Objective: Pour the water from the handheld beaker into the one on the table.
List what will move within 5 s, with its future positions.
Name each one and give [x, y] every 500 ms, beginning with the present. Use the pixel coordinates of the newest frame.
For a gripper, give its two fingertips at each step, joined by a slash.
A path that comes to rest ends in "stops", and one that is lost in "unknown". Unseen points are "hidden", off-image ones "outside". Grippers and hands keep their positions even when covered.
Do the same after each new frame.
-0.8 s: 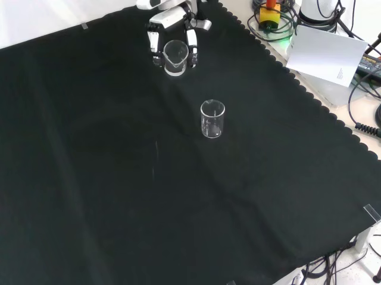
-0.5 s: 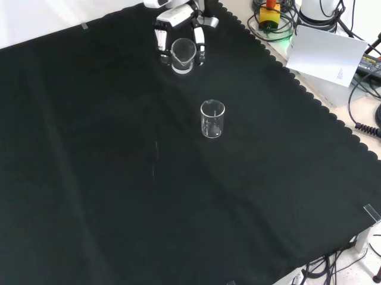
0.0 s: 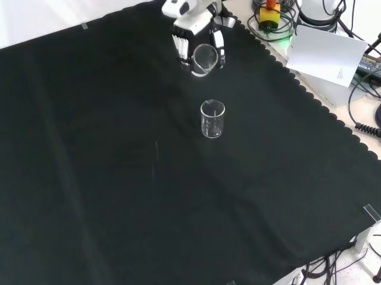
clear glass beaker: [204, 60] [208, 70] [207, 74] [206, 80] [207, 83] [209, 85] [210, 85] [211, 86] stops
robot gripper: [190, 70]/[217, 63] [194, 79]/[220, 71] [194, 83]/[220, 75] [193, 87]/[219, 79] [194, 91]/[220, 81] [196, 93]/[222, 82] [198, 94]/[223, 82] [199, 94]/[224, 82] stops

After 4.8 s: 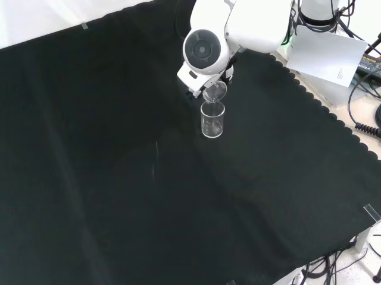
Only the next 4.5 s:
clear glass beaker: [213, 87] [214, 88] [214, 89] [214, 89] [214, 89] [214, 88] [213, 88] [209, 85] [203, 82] [198, 78]
robot gripper: [201, 94]/[225, 82] [202, 94]/[226, 82] [202, 94]/[226, 82] [202, 94]/[226, 82] [202, 94]/[226, 82] [202, 94]/[226, 82] [201, 94]/[225, 82] [197, 93]/[222, 82] [190, 90]/[216, 80] [185, 87]/[211, 79]

